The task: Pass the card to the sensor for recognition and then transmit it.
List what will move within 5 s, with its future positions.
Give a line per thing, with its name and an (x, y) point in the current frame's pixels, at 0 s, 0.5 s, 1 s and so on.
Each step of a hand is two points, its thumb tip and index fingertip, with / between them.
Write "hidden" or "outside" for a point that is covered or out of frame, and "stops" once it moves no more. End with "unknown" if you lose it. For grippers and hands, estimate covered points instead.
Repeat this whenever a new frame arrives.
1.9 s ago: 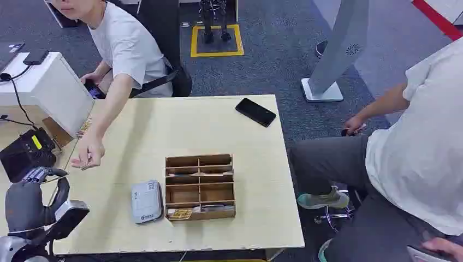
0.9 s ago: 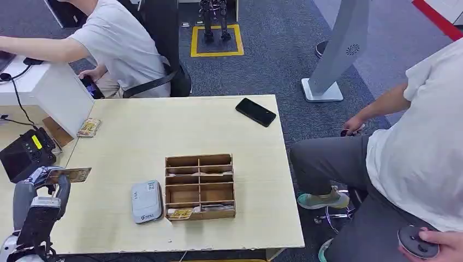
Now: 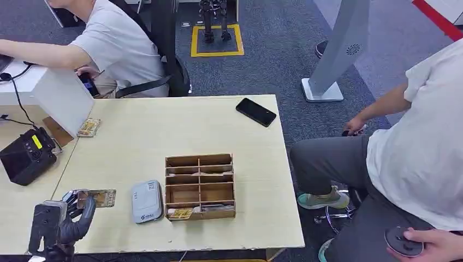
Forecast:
yellow printed card: (96, 198) (102, 203) (118, 200) (120, 200) (122, 201) (124, 202) (128, 202) (131, 202) (132, 205) (135, 207) (136, 208)
grey card reader: (147, 201) (147, 201) (147, 201) (147, 201) (147, 201) (147, 201) (147, 201) (147, 201) (148, 207) (148, 210) (149, 213)
white and black handheld controller: (404, 243) (391, 224) (378, 220) (368, 222) (359, 224) (361, 218) (357, 214) (354, 216) (353, 219) (361, 223) (378, 225)
robot hand: (91, 198)/(85, 191) (97, 203)/(93, 195) (113, 198)/(108, 191) (116, 199)/(110, 193) (119, 200)/(113, 194) (122, 202)/(114, 195) (125, 201)/(117, 195) (127, 200)/(121, 194) (128, 203)/(121, 195) (130, 204)/(124, 197) (132, 206)/(125, 199)
right person's left hand: (405, 234)/(388, 250) (391, 216)/(374, 231) (378, 212)/(363, 227) (368, 214)/(354, 229) (357, 216)/(346, 231) (361, 211)/(348, 226) (356, 207)/(344, 221) (352, 208)/(342, 224) (350, 211)/(342, 227) (360, 215)/(347, 229) (381, 216)/(361, 229)

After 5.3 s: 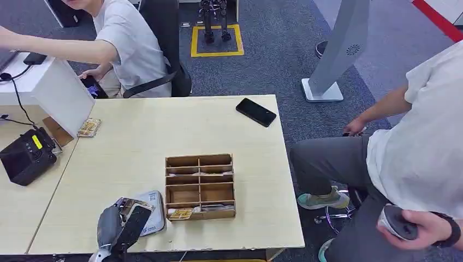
yellow printed card: (137, 208) (136, 208) (80, 153) (53, 128) (50, 105) (63, 99) (72, 107) (91, 127) (88, 126) stops
white and black handheld controller: (398, 224) (421, 218) (406, 182) (363, 165) (363, 154) (378, 163) (403, 163) (441, 110) (417, 122) (394, 133) (379, 139)
dark smartphone: (94, 88) (96, 90) (95, 89) (94, 89) (93, 88) (93, 87) (91, 85) hidden hidden (53, 41) (54, 46)
robot hand: (132, 206)/(126, 199) (132, 206)/(127, 201) (74, 154)/(65, 149) (48, 130)/(41, 123) (48, 106)/(49, 99) (59, 102)/(54, 86) (77, 110)/(41, 64) (109, 127)/(81, 74) (144, 160)/(143, 118) (168, 180)/(184, 146) (173, 186)/(190, 152)
left person's left hand: outside (77, 78)/(72, 84) (123, 132)/(127, 143) (117, 126)/(121, 139) (90, 100)/(91, 117) (74, 93)/(68, 102) (81, 98)/(79, 106) (98, 109)/(98, 119) (96, 112)/(95, 123) (94, 114)/(93, 126) (92, 115)/(93, 128)
left person's right hand: (87, 75)/(80, 77) (87, 74)/(80, 77) (88, 75)/(80, 78) (87, 75)/(80, 78) (87, 75)/(80, 78) (86, 75)/(79, 78) (83, 73)/(77, 76) (70, 64)/(69, 68) (63, 51)/(54, 53) (59, 44)/(47, 44) (60, 49)/(54, 44)
right person's left hand: (404, 214)/(378, 227) (422, 200)/(396, 216) (387, 183)/(378, 186) (347, 162)/(341, 178) (344, 150)/(341, 169) (360, 163)/(358, 176) (383, 160)/(385, 173) (427, 96)/(428, 113) (403, 113)/(406, 128) (380, 128)/(385, 141) (363, 135)/(371, 147)

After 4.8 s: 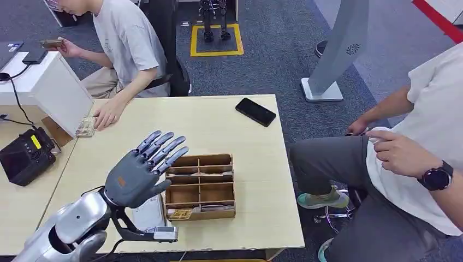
white and black handheld controller: (382, 138) (373, 140) (366, 141) (364, 144) (359, 143) (358, 145) (356, 149) (355, 151) (354, 152) (352, 153) (349, 154)
dark smartphone: (52, 44) (58, 48) (62, 54) (69, 58) (70, 58) (69, 56) (69, 55) (72, 59) (83, 62) stops
robot hand: (171, 182)/(188, 148) (177, 192)/(194, 158) (181, 196)/(197, 159) (184, 193)/(192, 151) (184, 193)/(192, 151) (184, 193)/(191, 151) (183, 191)/(187, 147) (181, 189)/(184, 145) (181, 189)/(184, 146) stops
left person's left hand: (93, 115)/(93, 127) (90, 115)/(93, 130) (88, 116)/(92, 131) (90, 114)/(92, 130) (91, 116)/(89, 131) (81, 124)/(78, 134) (78, 127)/(79, 136) (77, 129)/(79, 136) (78, 126)/(80, 134) stops
left person's right hand: (58, 47)/(51, 43) (62, 53)/(58, 47) (64, 57)/(64, 50) (69, 53)/(68, 62) (71, 53)/(68, 62) (69, 51)/(67, 60) (69, 52)/(67, 60) (65, 53)/(68, 62) (71, 61)/(73, 68) (71, 56)/(73, 67) (73, 58)/(73, 67)
right person's left hand: (366, 134)/(374, 146) (359, 136)/(367, 148) (351, 138)/(359, 151) (347, 142)/(355, 154) (343, 140)/(351, 153) (341, 143)/(349, 155) (340, 147)/(348, 159) (339, 149)/(348, 161) (338, 151)/(346, 162) (336, 151)/(345, 163) (333, 152)/(342, 164)

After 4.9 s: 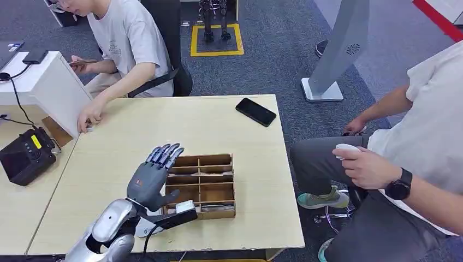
yellow printed card: (183, 175) (183, 175) (183, 175) (183, 175) (183, 175) (183, 175) (183, 175) (180, 177) (178, 179) (154, 162) (96, 120)
white and black handheld controller: (349, 153) (349, 155) (350, 154) (350, 153) (350, 152) (352, 155) (352, 155) (357, 154) (360, 153) hidden (405, 123)
dark smartphone: (82, 62) (82, 67) (82, 71) (82, 75) (82, 78) (82, 78) (83, 79) (84, 80) (84, 80) (84, 80) hidden
robot hand: (179, 192)/(183, 149) (177, 193)/(181, 150) (178, 194)/(182, 151) (180, 194)/(183, 151) (182, 195)/(184, 152) (182, 195)/(184, 153) (182, 195)/(185, 153) (178, 186)/(182, 166) (177, 180)/(181, 174) (151, 162)/(156, 156) (84, 117)/(93, 111)
left person's left hand: (79, 124)/(82, 132) (77, 126)/(82, 131) (78, 126)/(82, 131) (79, 124)/(82, 131) (80, 123)/(81, 130) (80, 123)/(81, 131) (80, 123)/(80, 130) (80, 121)/(80, 128) (80, 119)/(80, 127) (93, 114)/(92, 122) (123, 100)/(122, 108)
left person's right hand: (73, 56)/(73, 67) (75, 62)/(75, 70) (76, 66)/(77, 74) (78, 71)/(80, 78) (79, 75)/(82, 83) (79, 77)/(83, 84) (80, 77)/(85, 85) (80, 77)/(85, 85) (80, 77)/(85, 85) (81, 79)/(86, 87) (83, 83)/(88, 90)
right person's left hand: (333, 152)/(341, 164) (333, 153)/(342, 165) (334, 153)/(342, 164) (335, 152)/(342, 163) (336, 151)/(342, 162) (337, 156)/(344, 166) (339, 154)/(344, 166) (342, 153)/(348, 165) (344, 153)/(351, 165) outside (384, 124)/(386, 138)

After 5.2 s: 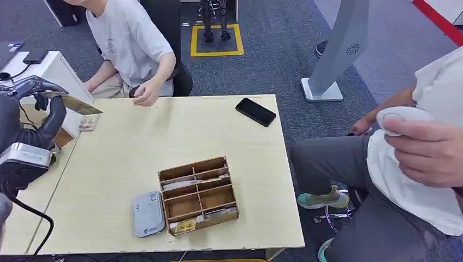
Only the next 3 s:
yellow printed card: (72, 103) (64, 89) (64, 78) (69, 80) (83, 113) (84, 123) (82, 125)
white and black handheld controller: (405, 123) (353, 114) (355, 111) (371, 130) hidden hidden hidden
robot hand: (57, 98)/(67, 93) (55, 84)/(60, 76) (60, 75)/(62, 68) (67, 79)/(69, 69) (55, 98)/(26, 43) outside outside
left person's left hand: (135, 94)/(134, 103) (106, 83)/(103, 88) (88, 79)/(85, 87) (88, 84)/(89, 90) (89, 103)/(87, 111) (88, 111)/(87, 123) (87, 114)/(88, 130)
right person's left hand: (384, 124)/(386, 138) (332, 115)/(339, 130) (334, 111)/(340, 127) (351, 127)/(355, 145) outside outside outside
right person's right hand: (356, 134)/(351, 130) (363, 129)/(357, 126) (364, 128)/(358, 125) (361, 130)/(355, 127) (358, 133)/(352, 130) (354, 133)/(348, 129) (351, 132)/(345, 128)

